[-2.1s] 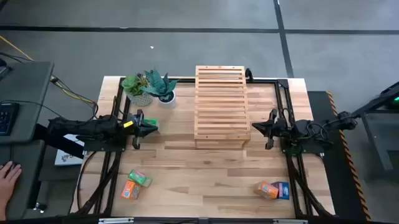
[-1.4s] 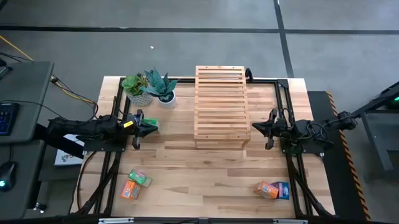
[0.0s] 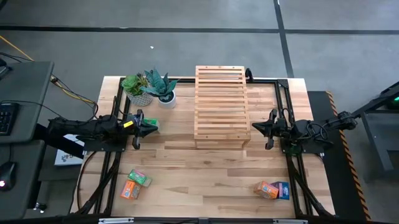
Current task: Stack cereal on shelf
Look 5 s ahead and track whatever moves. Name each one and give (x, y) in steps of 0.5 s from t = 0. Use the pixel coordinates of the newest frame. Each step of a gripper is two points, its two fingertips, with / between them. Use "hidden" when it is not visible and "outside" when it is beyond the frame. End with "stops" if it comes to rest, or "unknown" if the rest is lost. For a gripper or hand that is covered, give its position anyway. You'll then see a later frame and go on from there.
robot's right gripper: (252, 124)/(252, 124) (252, 124)/(252, 124) (252, 124)/(252, 124) (252, 124)/(252, 124) (269, 111)/(269, 111) (264, 108)/(265, 107) (254, 142)/(252, 131) (269, 179)/(274, 167) (266, 190)/(273, 179) (266, 194)/(273, 183) (265, 194)/(272, 184)

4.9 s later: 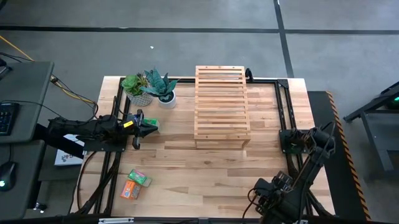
orange cereal box: hidden hidden hidden hidden hidden (221, 141) (228, 79) (242, 68) (243, 70) (240, 75) (239, 75)
robot's right gripper: (265, 194)/(272, 184) (264, 194)/(271, 183) (263, 194)/(270, 183) (265, 194)/(271, 186) (264, 195)/(267, 189) (231, 155)/(233, 149) (232, 73)/(237, 70) (245, 67)/(250, 65) (244, 68)/(249, 66) (241, 71)/(246, 70) (240, 73)/(245, 71)

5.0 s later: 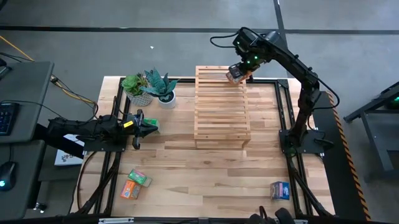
robot's right gripper: (240, 73)/(245, 71) (244, 68)/(249, 66) (244, 69)/(248, 66) (241, 70)/(247, 66) (239, 69)/(247, 64) (238, 72)/(246, 67) (237, 75)/(245, 70) (238, 75)/(246, 70) (253, 60)/(262, 56) (255, 63)/(256, 63) (251, 62)/(251, 62)

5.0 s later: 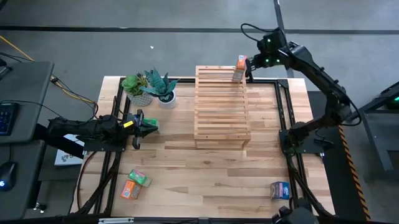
robot's right gripper: (251, 62)/(251, 62) (248, 61)/(248, 61) (247, 59)/(247, 59) (247, 57)/(247, 57) (262, 67)/(262, 67) (253, 98)/(253, 98) (245, 122)/(245, 122) (244, 118)/(244, 118) (241, 108)/(241, 108) (244, 100)/(244, 100) (246, 105)/(246, 105)

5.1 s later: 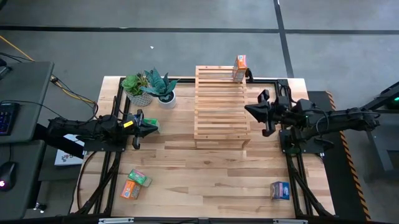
robot's left gripper: (158, 129)/(158, 129) (158, 128)/(158, 129) (145, 111)/(145, 111) (152, 104)/(148, 109) (168, 120)/(169, 126) (131, 174)/(141, 178) (118, 186)/(129, 190) (120, 185)/(130, 189) (119, 185)/(131, 189) (124, 189)/(136, 192) (125, 190)/(136, 193)
robot's right gripper: (247, 106)/(247, 106) (248, 107)/(248, 107) (249, 103)/(249, 103) (250, 104)/(250, 104) (255, 110)/(255, 110) (253, 115)/(253, 115) (250, 117)/(250, 117) (247, 119)/(247, 119) stops

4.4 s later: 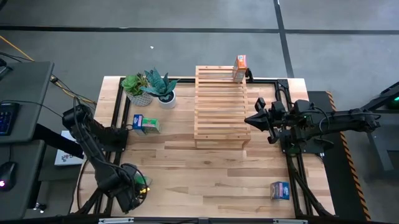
orange cereal box: hidden hidden (118, 210) (144, 176) (196, 106) (208, 79) (211, 77) (219, 80) (218, 85) (220, 90) (220, 90)
robot's left gripper: (123, 187)/(135, 191) (125, 190)/(136, 193) (126, 196)/(132, 199) (141, 175)/(144, 176) (192, 106)/(195, 109) (201, 78)/(204, 83) (204, 73)/(206, 79) (213, 77)/(215, 83) (212, 81)/(213, 87) (213, 87)/(214, 93) (216, 85)/(217, 92)
robot's right gripper: (246, 120)/(246, 120) (246, 120)/(246, 120) (246, 120)/(246, 120) (246, 120)/(246, 120) (255, 112)/(255, 112) (254, 100)/(254, 100) (250, 99)/(250, 99) (250, 99)/(250, 99) (241, 89)/(241, 89) (231, 88)/(231, 88) (229, 90)/(229, 90)

